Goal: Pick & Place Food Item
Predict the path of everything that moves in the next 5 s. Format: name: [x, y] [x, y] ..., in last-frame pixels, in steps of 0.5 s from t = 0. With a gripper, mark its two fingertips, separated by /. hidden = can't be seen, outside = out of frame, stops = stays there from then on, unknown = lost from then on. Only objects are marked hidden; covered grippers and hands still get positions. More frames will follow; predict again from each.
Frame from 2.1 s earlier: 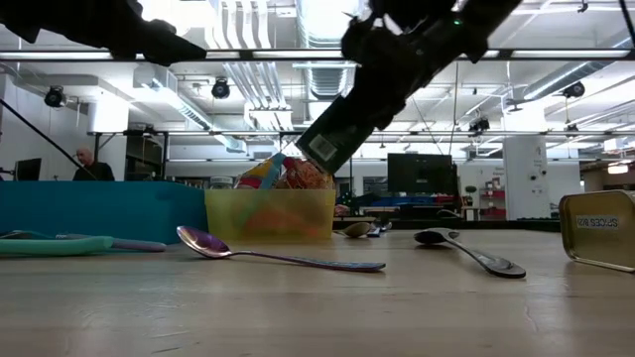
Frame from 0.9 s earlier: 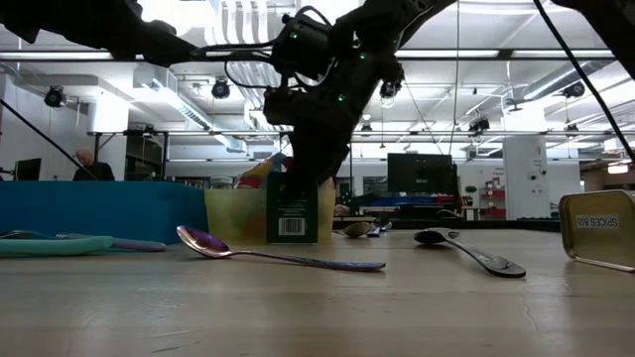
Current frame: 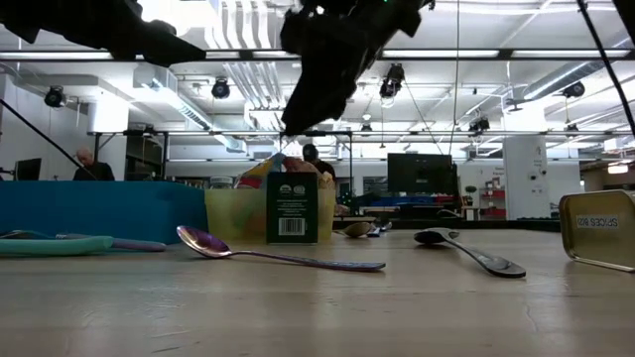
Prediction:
robot's left gripper: [206, 57]/[188, 50] [204, 63]/[186, 56] [203, 66]/[184, 60] [203, 66]/[184, 60] [203, 66]/[184, 60] [203, 66]/[184, 60] [203, 66]/[184, 60] [202, 64]/[186, 41] [231, 76]/[220, 51] [274, 90]/[270, 68] [299, 137]/[299, 127]
robot's right gripper: [287, 119]/[289, 132] [326, 75]/[324, 91] [421, 61]/[414, 75] [471, 55]/[460, 69] [474, 64]/[462, 77] stops

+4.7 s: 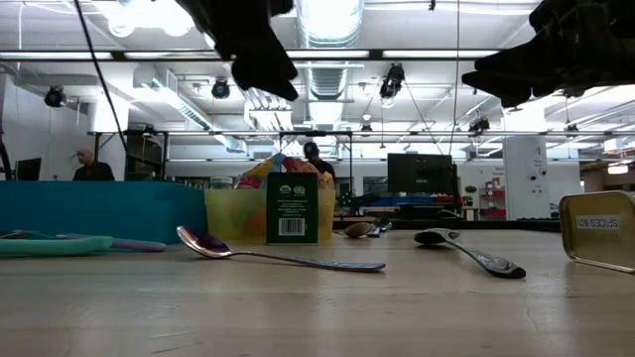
dark green spice box: [293, 207] [293, 207] [293, 207] [293, 207] [294, 208] [295, 208] [297, 206] [301, 166] [244, 114] [191, 109] [156, 161]
robot's left gripper: [295, 99]/[294, 80] [295, 154]/[295, 147] [292, 159]/[292, 157] [287, 185]/[287, 185] [288, 189]/[289, 188] [289, 188]/[290, 187] [290, 187]/[291, 187] [293, 153]/[296, 149] [233, 97]/[242, 92] [177, 91]/[190, 90] [143, 139]/[157, 141]

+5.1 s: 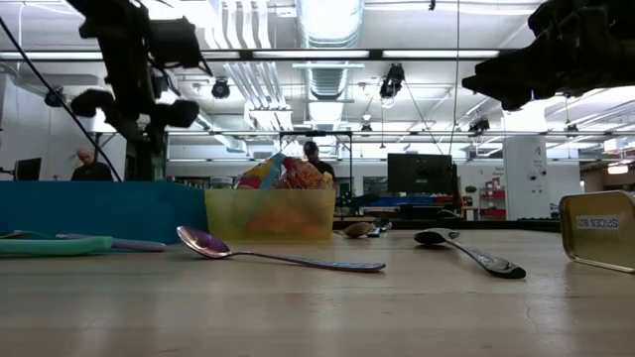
robot's left gripper: [142, 149]/[156, 151] [134, 189]/[148, 190] [137, 191]/[151, 192] [133, 192]/[162, 192] [148, 178]/[178, 177] [196, 142]/[222, 135] [250, 71]/[263, 52] [239, 13]/outside [238, 19]/outside [236, 27]/outside [236, 29]/outside

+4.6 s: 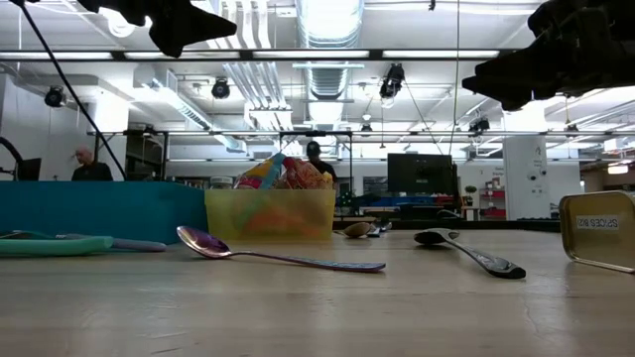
robot's right gripper: [475, 71]/[463, 83] [475, 71]/[463, 83] [475, 71]/[463, 83] [474, 82]/[461, 94] [499, 115]/[486, 128] [561, 110]/[546, 123] [586, 85]/[574, 98] [598, 79]/[573, 94] outside/[579, 94] outside/[608, 126] outside/[628, 176]

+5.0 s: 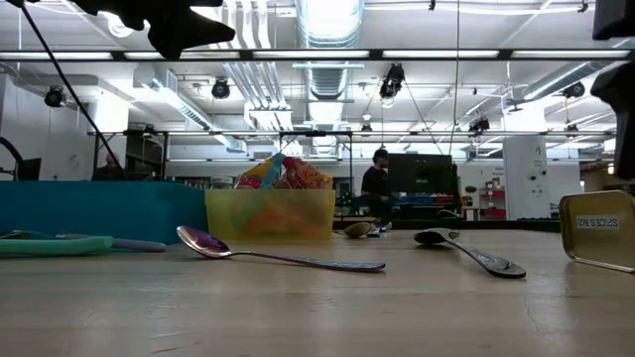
red and gold spice tin: [621, 230] [614, 230] [608, 230] stops
robot's right gripper: outside/[628, 176] outside/[633, 202] outside/[624, 196] outside/[620, 223] outside/[622, 227] outside/[622, 227] outside/[621, 226] outside/[621, 226] outside/[621, 226] outside/[623, 228] outside

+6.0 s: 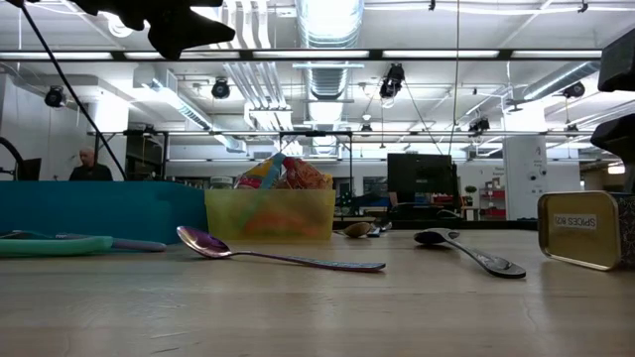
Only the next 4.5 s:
red and gold spice tin: [609, 230] [609, 230] [609, 230] [606, 220] [598, 197] [526, 128] [419, 84] [352, 84] [300, 104] [269, 141]
robot's right gripper: outside outside outside outside outside/[620, 206] [569, 136]/[536, 149] [440, 91]/[437, 108] [360, 91]/[368, 106] [311, 107]/[317, 122] [284, 142]/[292, 157]

